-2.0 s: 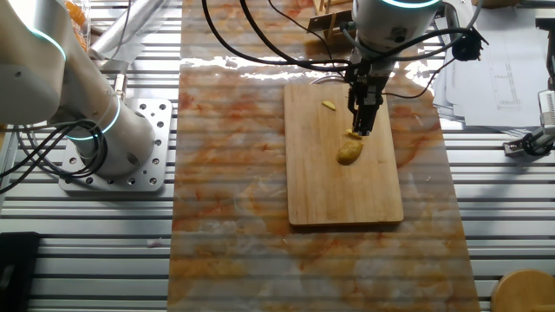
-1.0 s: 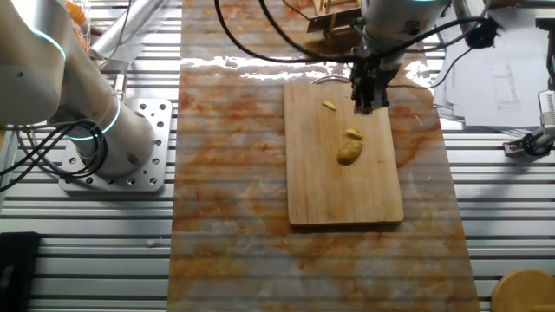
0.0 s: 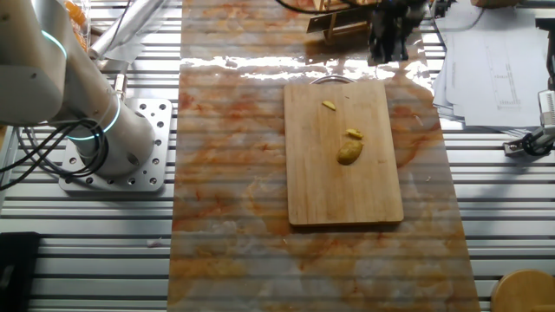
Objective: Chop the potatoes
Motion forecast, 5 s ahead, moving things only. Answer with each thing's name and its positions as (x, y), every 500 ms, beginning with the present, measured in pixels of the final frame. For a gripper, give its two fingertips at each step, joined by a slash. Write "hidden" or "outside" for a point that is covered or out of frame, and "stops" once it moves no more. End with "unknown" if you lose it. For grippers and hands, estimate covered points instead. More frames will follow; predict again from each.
grey-green cloth: hidden hidden hidden hidden hidden (193, 16) (220, 4) (222, 4) (224, 2) hidden (212, 7)
gripper: (369, 60)/(369, 60) (373, 45)/(373, 45) (370, 46)/(370, 46) (371, 46)/(371, 46) (371, 45)/(371, 45) (367, 35)/(371, 42) (361, 9)/(367, 24) (357, 4)/(362, 19) (357, 8)/(360, 15) (357, 6)/(362, 17) outside/(362, 15)

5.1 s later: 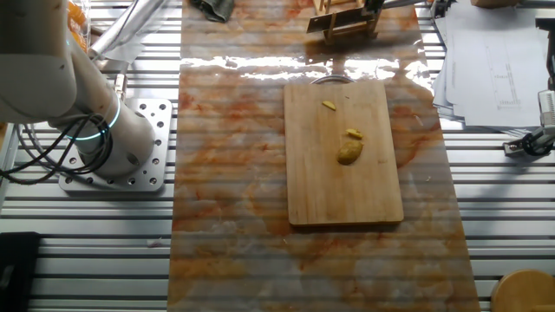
steel cleaver: (361, 16) (361, 16) (361, 16) (361, 16) (361, 16) (361, 16) (361, 16) (361, 16) (361, 15) (362, 12) (365, 3)
gripper: outside/(363, 15) (354, 4)/(360, 20) (351, 9)/(359, 29) (349, 12)/(356, 32) (348, 15)/(354, 32) (349, 18)/(353, 31) (348, 19)/(353, 32) (348, 20)/(353, 32) (349, 21)/(352, 31) (353, 23)/(353, 24) (358, 9)/(359, 9)

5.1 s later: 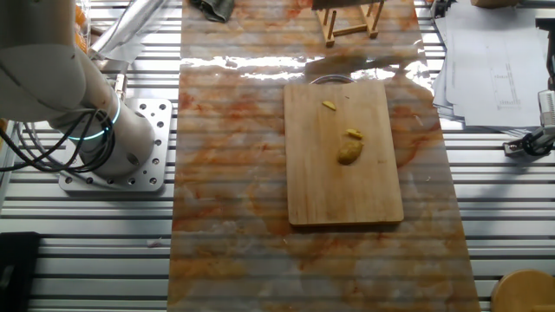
steel cleaver: (366, 1) (367, 0) (374, 8) (381, 35) (393, 27) (393, 28) (392, 46) (386, 70) (379, 90) stops
gripper: (360, 4)/(360, 4) outside (370, 22)/(370, 22) (370, 49)/(370, 50) (382, 41)/(382, 41) (383, 40)/(383, 40) (381, 45)/(381, 45) (372, 81)/(372, 82) (368, 98)/(368, 99) stops

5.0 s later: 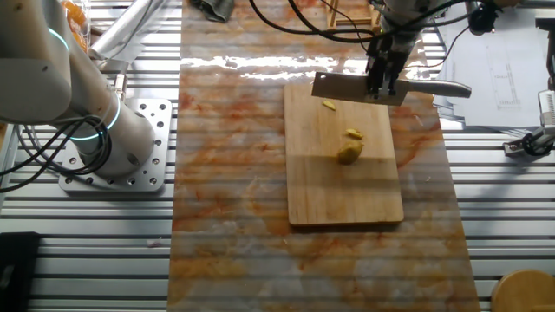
steel cleaver: (381, 89) (380, 97) (375, 112) (371, 127) (370, 129) (369, 131) (368, 132) (367, 133) (366, 135) stops
gripper: (370, 97)/(370, 97) (367, 111)/(367, 111) (363, 125)/(362, 125) (361, 134)/(361, 135) (359, 138)/(358, 138) (358, 138)/(358, 139) (358, 138)/(358, 139) (358, 140)/(358, 140) (357, 142)/(357, 142) (356, 145)/(356, 145) (360, 141)/(360, 141)

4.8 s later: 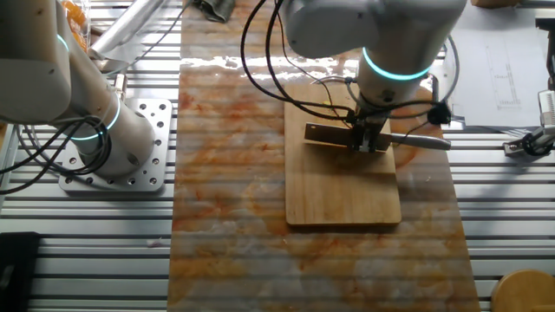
gripper: (358, 144)/(358, 144) (362, 140)/(362, 141) (362, 146)/(362, 146) (363, 146)/(363, 146) (362, 147)/(362, 147) (362, 147)/(362, 147) (363, 147)/(363, 147) (366, 134)/(366, 135) (364, 139)/(364, 140) (357, 143)/(357, 143) (356, 146)/(356, 146)

